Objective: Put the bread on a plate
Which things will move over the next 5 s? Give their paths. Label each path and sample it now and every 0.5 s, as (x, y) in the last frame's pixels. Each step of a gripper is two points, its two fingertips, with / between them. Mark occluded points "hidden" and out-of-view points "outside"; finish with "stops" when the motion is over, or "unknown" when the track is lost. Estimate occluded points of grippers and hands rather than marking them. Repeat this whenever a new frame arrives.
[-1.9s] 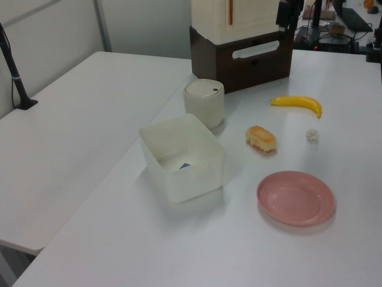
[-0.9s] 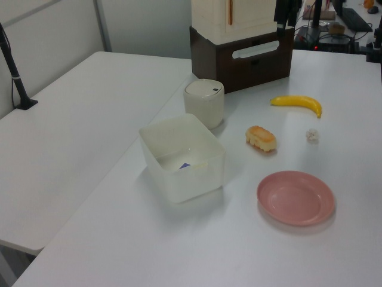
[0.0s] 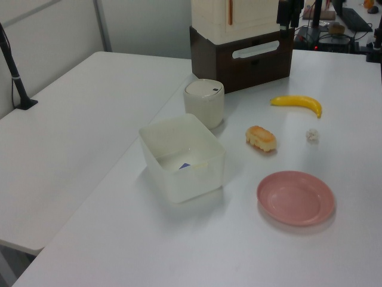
gripper: (294, 27)/(283, 38) (294, 27)/(283, 38) (294, 27)/(283, 38) (293, 28)/(283, 38) (274, 60)/(266, 73) (269, 86)/(261, 99) (264, 105)/(257, 119) (268, 118)/(262, 134) (270, 122)/(264, 139) (271, 131)/(267, 148) (270, 142)/(268, 150)

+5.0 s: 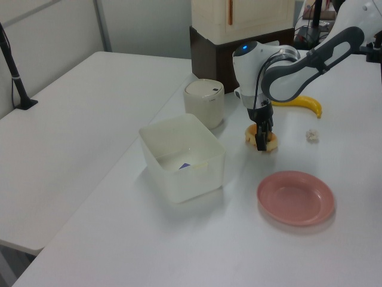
golden bread roll: (261, 138) (259, 135) (258, 130) (264, 141) (282, 157) (295, 164) (298, 175) (296, 186) stops
gripper: (270, 142)/(268, 149) (262, 138)/(262, 138) (262, 129)/(262, 129) (270, 151)/(270, 151) (294, 165)/(294, 165) (305, 171)/(305, 171) (310, 164)/(312, 177) (307, 154)/(311, 181) (287, 107)/(283, 129) (285, 53)/(277, 68) (294, 32)/(287, 44)

